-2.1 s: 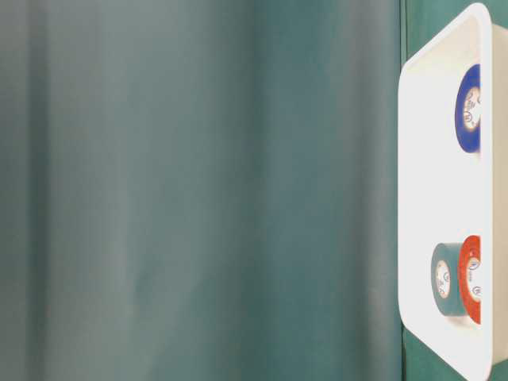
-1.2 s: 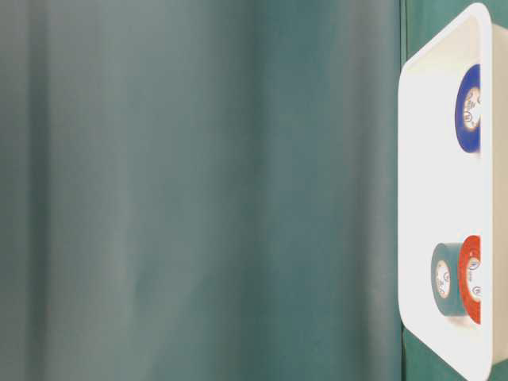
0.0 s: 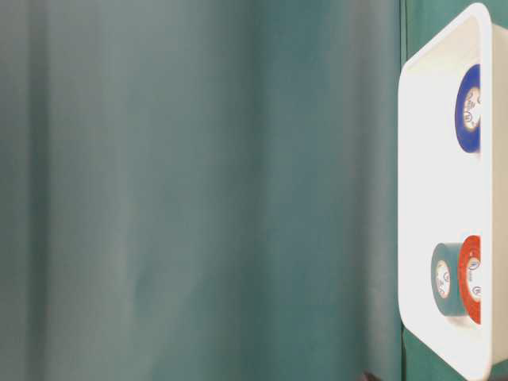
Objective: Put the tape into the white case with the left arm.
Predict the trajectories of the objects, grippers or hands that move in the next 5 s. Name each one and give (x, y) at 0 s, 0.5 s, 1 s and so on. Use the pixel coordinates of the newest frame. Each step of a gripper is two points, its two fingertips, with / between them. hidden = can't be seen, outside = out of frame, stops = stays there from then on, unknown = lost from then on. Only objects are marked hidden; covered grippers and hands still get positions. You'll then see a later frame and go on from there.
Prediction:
black tape roll: hidden hidden (432, 229) (425, 220) (417, 209) (416, 206) (425, 205) (441, 203) (447, 202) stops
robot's left gripper: outside (444, 281)/(460, 293) (394, 229)/(405, 231) (382, 208)/(392, 207) (385, 209)/(394, 205) (386, 211)/(395, 208) (374, 216)/(409, 202) (369, 215)/(404, 203) (357, 241)/(396, 241) (362, 297)/(406, 316) (365, 347)/(412, 379)

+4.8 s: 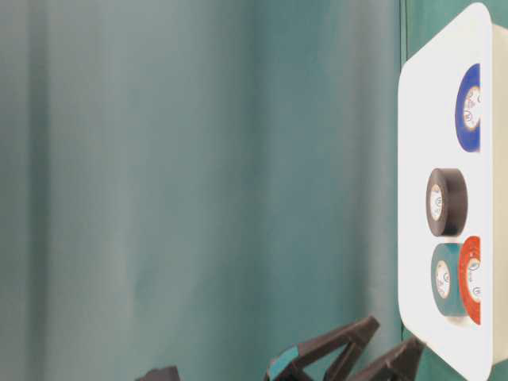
robot's left gripper: (364, 324)/(411, 351) (353, 379)/outside outside outside outside (420, 294)/(506, 374) (484, 185)/outside outside outside outside outside

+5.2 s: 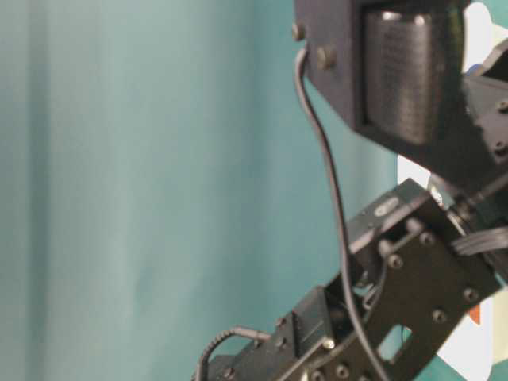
yellow tape roll: hidden hidden hidden (490, 59) (439, 94) (411, 111) (402, 118) (415, 116) (446, 106) stops
robot's left gripper: outside outside outside (501, 55)/outside (430, 92)/(447, 91) (386, 111)/(399, 107) (396, 115)/(410, 113) (382, 117)/(425, 109) (391, 124)/(434, 117) (381, 155)/(427, 158) (367, 218)/(417, 237)

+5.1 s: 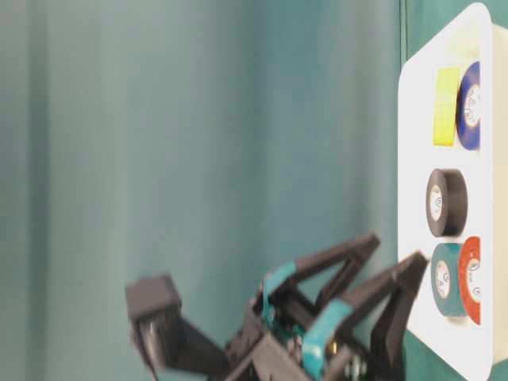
white tape roll: hidden hidden hidden hidden hidden hidden hidden hidden hidden (482, 228) (455, 216)
robot's left gripper: (362, 240)/(412, 263) (361, 323)/(406, 355) (367, 346)/outside (415, 331)/outside (487, 265)/outside outside outside outside outside (483, 236)/outside (436, 200)/(455, 205)

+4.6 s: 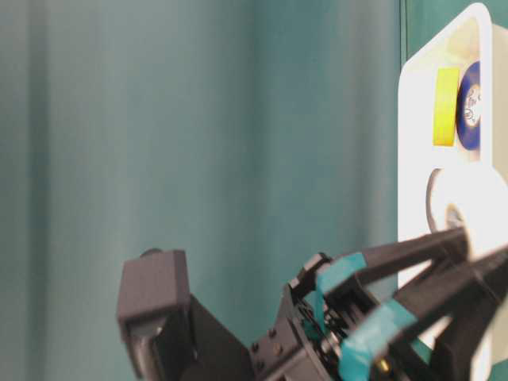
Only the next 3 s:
white tape roll: (475, 229) (450, 213) (438, 205) (455, 199) (472, 194) stops
robot's left gripper: (470, 230)/(498, 248) (433, 197)/(451, 201) (435, 197)/(451, 198) (418, 194)/(466, 196) (403, 205)/(443, 209) (406, 263)/(458, 297) (413, 299)/(469, 348)

